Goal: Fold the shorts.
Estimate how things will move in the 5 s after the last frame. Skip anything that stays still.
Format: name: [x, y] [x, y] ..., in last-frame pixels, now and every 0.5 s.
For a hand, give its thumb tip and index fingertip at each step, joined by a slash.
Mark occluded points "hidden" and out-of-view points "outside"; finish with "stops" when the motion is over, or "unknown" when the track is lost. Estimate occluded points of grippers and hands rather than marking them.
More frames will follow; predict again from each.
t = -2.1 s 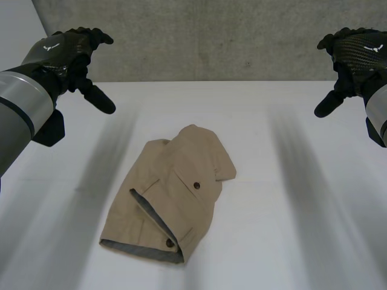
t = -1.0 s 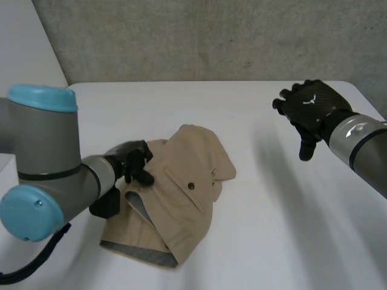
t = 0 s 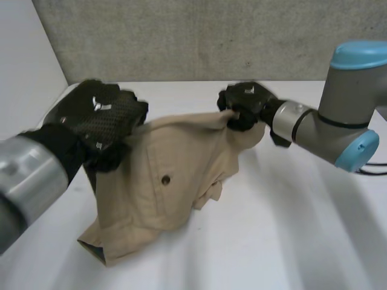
khaki shorts: [166, 175] [185, 76] [193, 126] [188, 184] [185, 181] [185, 182] [184, 184] [197, 184] [219, 184] [241, 184] [245, 177]
left robot hand: [126, 149]/[143, 116] outside [144, 86]/[156, 52] [201, 136]/[218, 91] [160, 127]/[177, 50] [88, 157]/[96, 92] [68, 186]/[75, 134] [111, 188]/[125, 134] [180, 183]/[204, 121] [249, 177]/[283, 107] [242, 166]/[271, 110]
right robot hand: [232, 124]/[221, 106] outside [282, 97]/[268, 66] [284, 148]/[271, 103] [288, 131]/[271, 73] [247, 172]/[214, 116] [219, 196]/[182, 146] [240, 177]/[208, 123] [287, 144]/[263, 85] [333, 111]/[318, 46] [335, 116]/[323, 60]

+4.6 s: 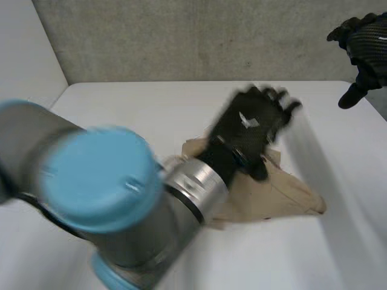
khaki shorts: [245, 184] [245, 176] [245, 167] [245, 158] [231, 106] [210, 75] [198, 109] [197, 153] [197, 153] [196, 147] [193, 142]
left robot hand: [262, 176]/[299, 105] [237, 164]/[264, 111] [212, 152]/[229, 117] [187, 141]/[195, 124] [149, 75]/[155, 55] [139, 41]/[147, 23] [137, 127]/[146, 94] [142, 171]/[152, 111] [140, 180]/[143, 142] [126, 160]/[129, 139] [92, 124]/[96, 97]
right robot hand: [343, 105]/[329, 38] [333, 118]/[321, 66] [323, 132]/[314, 93] [313, 146]/[306, 121] [311, 80]/[296, 49] [278, 46]/[262, 19] [271, 125]/[249, 96] [270, 199]/[247, 167] [271, 200]/[248, 167] [275, 181]/[252, 150] [292, 134]/[265, 104]

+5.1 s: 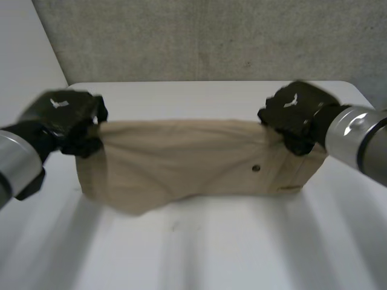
khaki shorts: [193, 160] [204, 71] [213, 112] [213, 162] [207, 201] [207, 207] [207, 215] [207, 222] stops
left robot hand: [99, 144]/[103, 119] [96, 4]/[103, 0] [111, 101]/[116, 88] [105, 194]/[116, 171] [92, 235]/[116, 197] [116, 208]/[143, 162] [141, 181]/[164, 147] [162, 160]/[181, 137] [163, 161]/[182, 141] [159, 152]/[175, 136] [168, 145]/[189, 117]
right robot hand: [290, 146]/[262, 117] [284, 24]/[270, 0] [278, 116]/[259, 91] [280, 199]/[258, 178] [296, 246]/[263, 223] [307, 250]/[260, 210] [313, 242]/[268, 197] [320, 237]/[275, 187] [324, 239]/[280, 189] [324, 240]/[281, 190] [323, 242]/[280, 193]

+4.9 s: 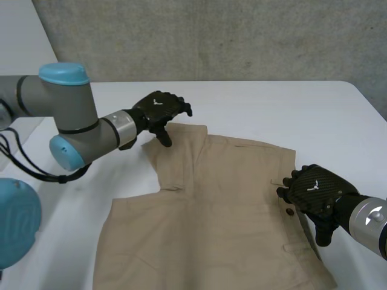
left robot hand: [168, 144]/[190, 114] [168, 151]/[186, 131] [169, 157]/[184, 144] [176, 161]/[192, 145] [179, 162]/[197, 145] [173, 155]/[186, 144] [156, 145]/[169, 132] [131, 168]/[144, 156] [112, 187]/[130, 165] [112, 192]/[135, 152] [115, 211]/[138, 164]
right robot hand: [323, 242]/[280, 193] [323, 242]/[281, 193] [323, 243]/[281, 193] [323, 244]/[280, 194] [322, 246]/[280, 196] [321, 248]/[279, 198] [320, 250]/[278, 201] [319, 252]/[277, 202] [318, 252]/[277, 202] [318, 260]/[277, 210] [318, 289]/[275, 242]

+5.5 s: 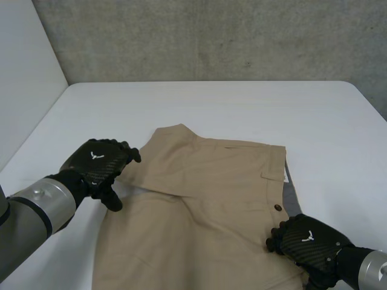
khaki shorts: [200, 221] [198, 213] [199, 203] [201, 198] [203, 189] [208, 167] [213, 155] [213, 158] [219, 159] [223, 160] [216, 164]
left robot hand: [117, 207]/[138, 160] [120, 213]/[143, 163] [130, 234]/[152, 179] [129, 254]/[146, 206] [123, 203]/[134, 174] [138, 146]/[148, 124] [153, 118]/[167, 82] [151, 134]/[169, 85] [150, 151]/[168, 101] [147, 154]/[165, 103] [140, 157]/[159, 105]
right robot hand: [312, 289]/[270, 245] [295, 246]/[270, 218] [285, 212]/[271, 193] [284, 206]/[272, 187] [286, 188]/[274, 168] [285, 155]/[272, 132] [286, 126]/[273, 91] [284, 162]/[273, 123] [293, 185]/[286, 162] [259, 170]/[252, 156] [188, 172]/[176, 160]

